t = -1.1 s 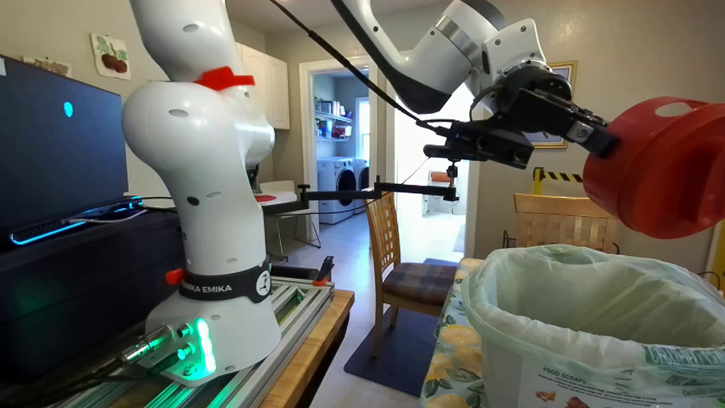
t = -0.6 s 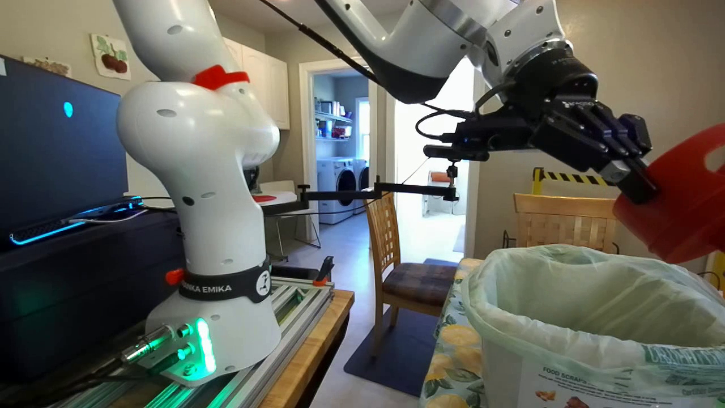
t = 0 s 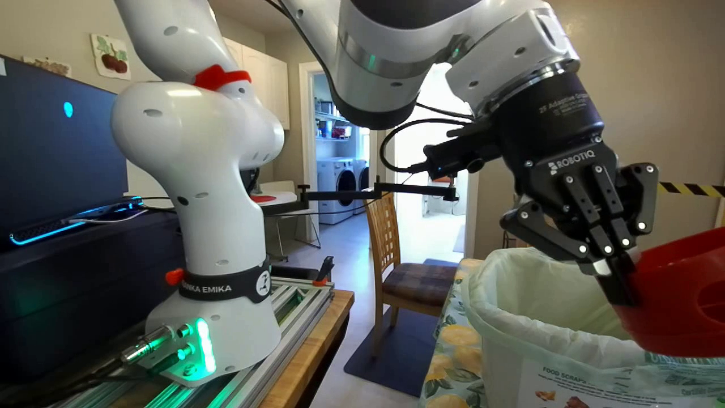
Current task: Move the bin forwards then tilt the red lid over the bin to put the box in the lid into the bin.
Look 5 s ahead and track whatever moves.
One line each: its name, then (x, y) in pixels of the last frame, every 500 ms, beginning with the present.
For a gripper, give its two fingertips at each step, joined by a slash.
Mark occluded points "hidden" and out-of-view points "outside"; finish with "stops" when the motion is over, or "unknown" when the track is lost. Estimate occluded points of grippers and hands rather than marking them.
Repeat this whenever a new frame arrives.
red plastic lid: (693, 295) (667, 369) (650, 400) hidden hidden hidden hidden hidden hidden hidden hidden
gripper: (631, 302)/(634, 301) (589, 382)/(593, 381) outside outside outside outside outside outside outside outside outside

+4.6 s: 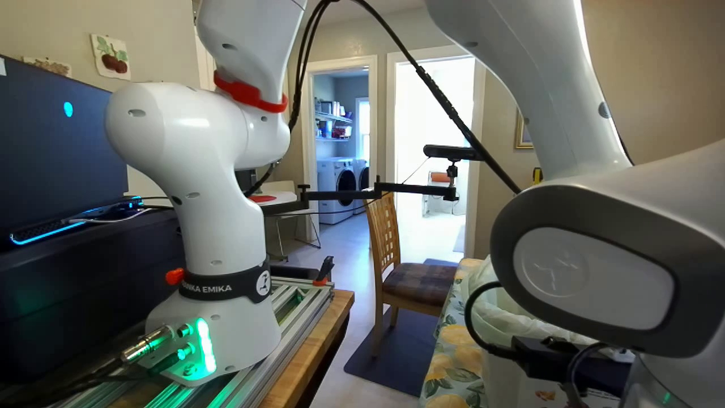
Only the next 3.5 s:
gripper: outside outside outside (524, 286)/(665, 305) (473, 266)/(605, 283) (477, 267)/(604, 277) (567, 285)/(663, 266) (659, 296)/(697, 255)

